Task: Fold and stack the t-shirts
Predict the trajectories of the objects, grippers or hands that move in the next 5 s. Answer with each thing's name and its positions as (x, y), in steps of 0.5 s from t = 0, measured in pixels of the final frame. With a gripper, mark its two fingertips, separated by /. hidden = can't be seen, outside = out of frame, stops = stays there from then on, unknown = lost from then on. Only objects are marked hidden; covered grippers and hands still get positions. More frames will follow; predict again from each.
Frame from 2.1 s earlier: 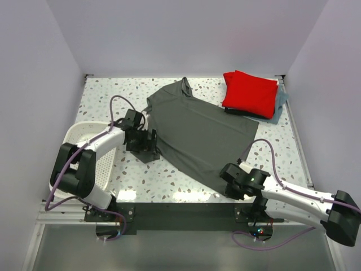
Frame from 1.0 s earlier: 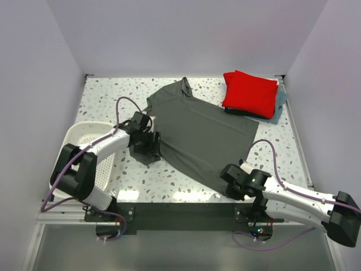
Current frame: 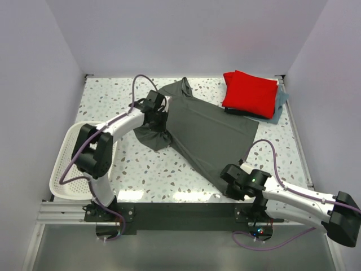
robot's left gripper: (165, 133)/(165, 133) (154, 134)/(167, 137) (149, 151)/(161, 152) (152, 151)/(162, 153) (153, 147)/(159, 148) (151, 143)/(151, 143) (144, 145)/(147, 146) (146, 141)/(152, 142) (139, 156)/(148, 156) (143, 159)/(153, 160) (144, 159)/(154, 160)

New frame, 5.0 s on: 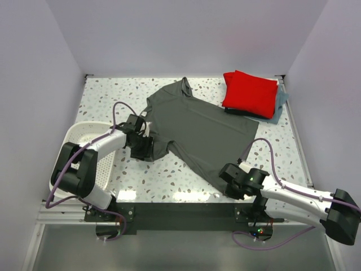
robot's left gripper: (144, 159)/(154, 160) (149, 158)/(150, 158) (142, 154)/(142, 154) (135, 157)/(135, 157) (146, 141)/(146, 141) (150, 131)/(150, 131) (154, 121)/(154, 121) (155, 121)/(155, 121) (156, 120)/(157, 119) (156, 109)/(164, 105) (141, 121)/(152, 118)
robot's right gripper: (227, 195)/(227, 195) (227, 195)/(227, 195) (230, 196)/(230, 196) (228, 194)/(228, 194) (229, 188)/(229, 188) (239, 176)/(239, 176) (241, 169)/(241, 169) (244, 166)/(244, 166) (245, 165)/(245, 165) (240, 156)/(249, 161) (235, 161)/(244, 166)

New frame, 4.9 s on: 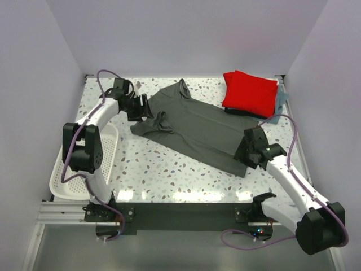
robot's left gripper: (143, 120)/(153, 117) (137, 124)/(149, 122) (137, 125)/(149, 123) (137, 127)/(149, 125) (136, 129)/(149, 127) (142, 129)/(147, 128) (144, 121)/(144, 121) (138, 126)/(145, 125) (134, 125)/(143, 125) (131, 127)/(138, 126) (133, 128)/(140, 127)
robot's right gripper: (235, 158)/(245, 163) (237, 172)/(245, 176) (239, 174)/(245, 178) (242, 175)/(243, 176) (244, 175)/(244, 175) (244, 176)/(244, 176) (245, 176)/(245, 176) stops

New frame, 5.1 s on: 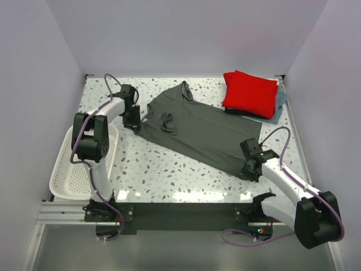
robot's left gripper: (134, 129)/(139, 128) (135, 129)/(135, 129) (132, 130)/(132, 130) (129, 125)/(139, 123) (155, 124)/(164, 124) (157, 132)/(166, 132) (162, 134)/(170, 134) (169, 132)/(176, 131) (173, 127)/(180, 125) (176, 127)/(182, 125) (180, 120)/(186, 117)
robot's right gripper: (247, 178)/(247, 178) (248, 179)/(248, 179) (248, 179)/(248, 179) (246, 175)/(256, 181) (241, 163)/(254, 171) (236, 163)/(249, 170) stops

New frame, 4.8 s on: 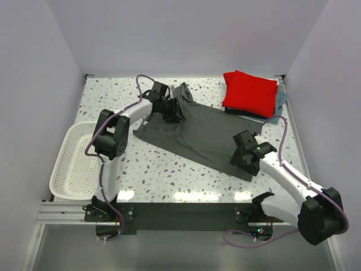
dark grey t-shirt: (200, 133) (200, 133) (200, 133) (200, 133) (200, 133) (200, 133) (200, 133) (198, 135) (195, 140) (194, 145) (194, 151)
robot's left gripper: (179, 122)/(185, 120) (175, 117)/(181, 115) (173, 123)/(180, 122) (177, 128)/(183, 127) (180, 133)/(186, 132) (174, 121)/(181, 120) (169, 126)/(175, 125) (164, 130)/(170, 129) (161, 136)/(167, 135) (157, 146)/(164, 145) (156, 146)/(165, 145)
robot's right gripper: (235, 164)/(248, 171) (235, 164)/(248, 171) (235, 164)/(248, 171) (235, 164)/(248, 171) (235, 164)/(248, 171) (232, 149)/(246, 155) (221, 150)/(235, 155) (219, 155)/(233, 160) (218, 158)/(231, 163) (220, 170)/(233, 177) (224, 171)/(238, 178)

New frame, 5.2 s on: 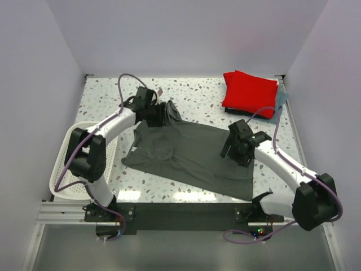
dark grey t-shirt: (193, 154) (193, 154) (193, 154) (193, 154) (193, 154) (194, 154) (194, 154) (194, 154) (194, 154) (195, 150) (197, 145)
robot's left gripper: (162, 126)/(171, 125) (168, 109)/(176, 108) (165, 106)/(173, 105) (163, 107)/(171, 105) (163, 107)/(171, 106) (164, 105)/(171, 103) (166, 101)/(172, 99) (168, 102)/(174, 99) (173, 102)/(175, 101) (176, 94)/(176, 94) (174, 92)/(174, 92)
robot's right gripper: (224, 157)/(238, 163) (241, 139)/(252, 144) (250, 136)/(257, 140) (252, 131)/(258, 134) (252, 136)/(257, 138) (254, 137)/(255, 137) (254, 137)/(255, 137) (254, 137)/(255, 137) (254, 137)/(255, 137) (255, 135)/(255, 135) (259, 125)/(259, 126)

